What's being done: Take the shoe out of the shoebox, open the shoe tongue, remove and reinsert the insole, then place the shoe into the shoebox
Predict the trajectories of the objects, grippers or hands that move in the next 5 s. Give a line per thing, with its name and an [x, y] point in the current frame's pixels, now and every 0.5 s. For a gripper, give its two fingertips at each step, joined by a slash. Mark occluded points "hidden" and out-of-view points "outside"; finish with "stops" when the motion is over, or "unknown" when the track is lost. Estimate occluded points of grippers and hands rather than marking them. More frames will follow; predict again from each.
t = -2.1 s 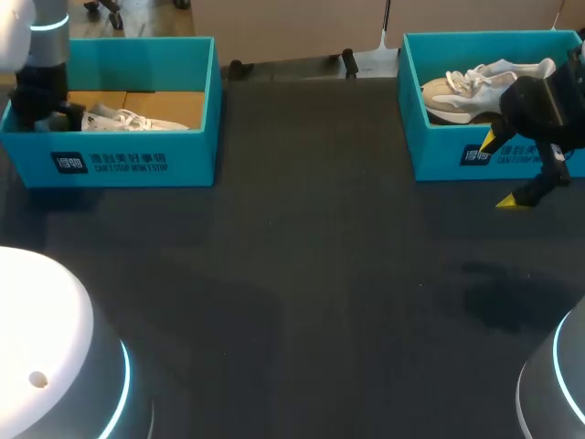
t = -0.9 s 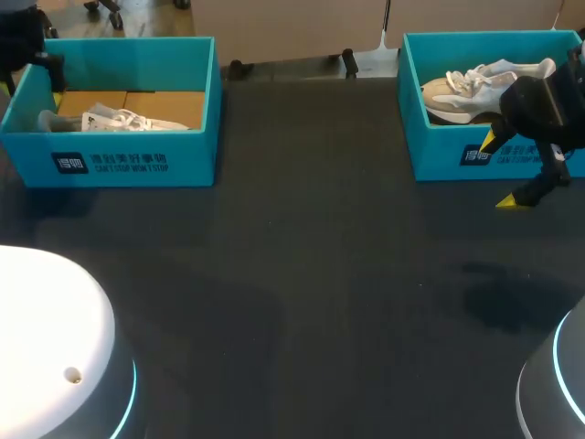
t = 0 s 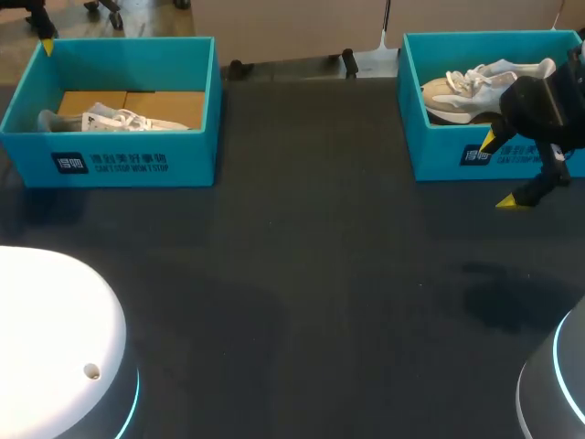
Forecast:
robot's right gripper: [502, 206]/[487, 157] [502, 191]/[495, 143] [493, 140]/[510, 107] [505, 101]/[539, 88] [503, 92]/[548, 99] [504, 84]/[554, 92] [512, 76]/[561, 77] [524, 64]/[570, 61] [531, 62]/[574, 59] [531, 71]/[567, 67] [536, 77]/[567, 74]

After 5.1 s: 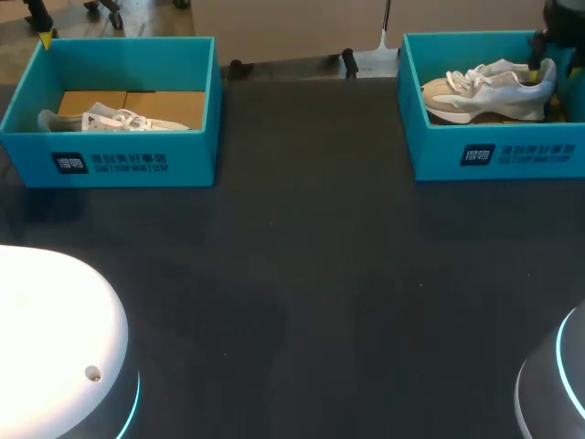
beige and white sneaker: [491, 92] [491, 92] [491, 92] [495, 85] [504, 63] [507, 33] [502, 18] [488, 36] [473, 61] [448, 101] [429, 126]
robot's right gripper: [535, 79]/[566, 77] [532, 92]/[560, 90] [542, 96]/[553, 95] [551, 87]/[560, 87] [565, 60]/[574, 58] [576, 25]/outside [579, 10]/outside [569, 29]/[580, 27] [560, 65]/[572, 64] [533, 111]/[546, 110] [523, 127]/[535, 126]

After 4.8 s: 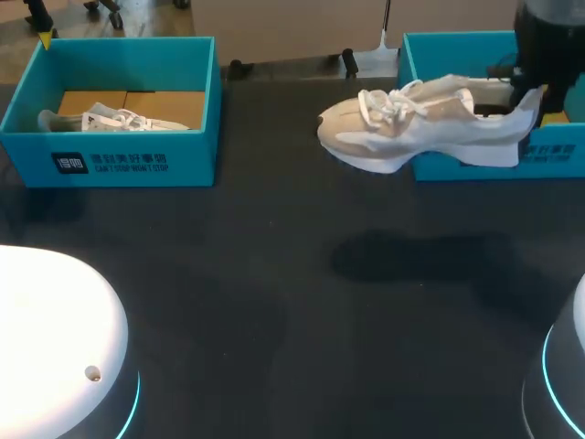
beige and white sneaker: [430, 124] [428, 129] [401, 155] [373, 190] [355, 221] [353, 229] [349, 241] [333, 267] [329, 276] [328, 282] [327, 287]
robot's right gripper: [523, 126]/[535, 126] [524, 128]/[537, 128] [498, 156]/[509, 155] [475, 191]/[487, 191] [453, 227]/[465, 227] [451, 226]/[462, 225] [439, 242]/[449, 242] [420, 265]/[429, 265] [408, 277]/[417, 277] [408, 288]/[418, 287] [383, 281]/[424, 276]

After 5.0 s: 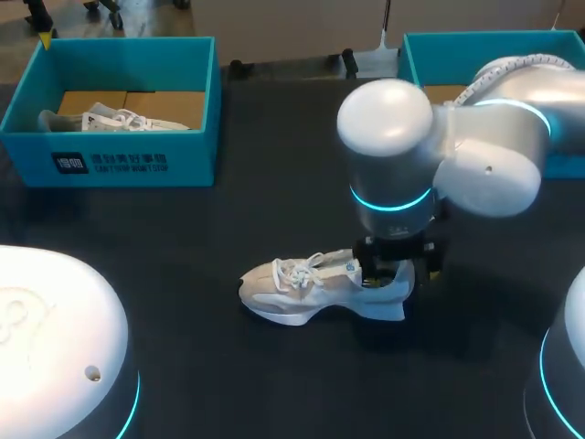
robot's right gripper: [383, 281]/[424, 276] [374, 261]/[423, 241] [373, 262]/[415, 234] [373, 262]/[416, 234] [367, 268]/[393, 226] [386, 276]/[386, 226] [402, 277]/[384, 228] [412, 259]/[398, 213] [437, 258]/[432, 213] [449, 270]/[448, 226] [451, 286]/[449, 242]

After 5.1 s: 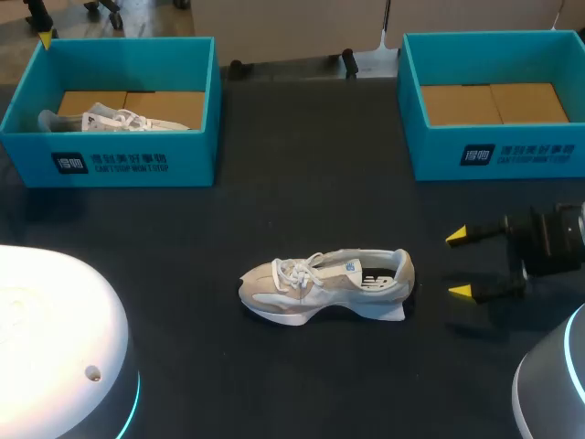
robot's left gripper: [44, 46]/outside [44, 46]/outside [44, 46]/outside [44, 46]/outside [44, 46]/outside [44, 46]/outside [44, 46]/outside [44, 46]/outside [44, 46]/outside [44, 46]/outside [76, 40]/[25, 49]
robot's right gripper: [451, 292]/[449, 247] [446, 304]/[442, 261] [445, 302]/[441, 259] [440, 301]/[441, 260] [419, 302]/[425, 261] [397, 306]/[402, 265] [382, 310]/[386, 270] stops

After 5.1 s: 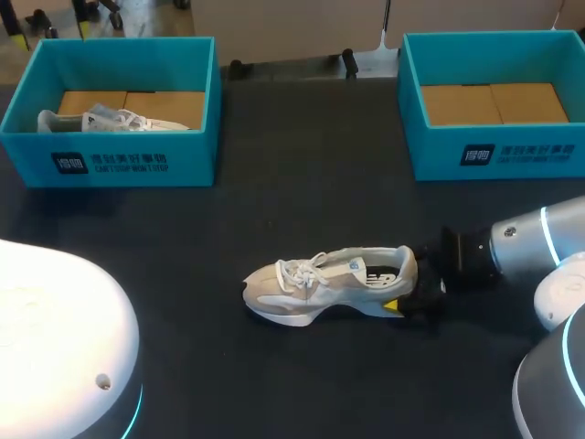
robot's left gripper: [81, 39]/[30, 49] [115, 42]/[76, 64] [105, 39]/[88, 69] [124, 56]/[135, 86] [132, 85]/[168, 106] [173, 134]/[220, 143] [225, 159]/[272, 172] [265, 176]/[310, 196] [271, 174]/[316, 197] [276, 186]/[328, 199] [281, 207]/[334, 217]

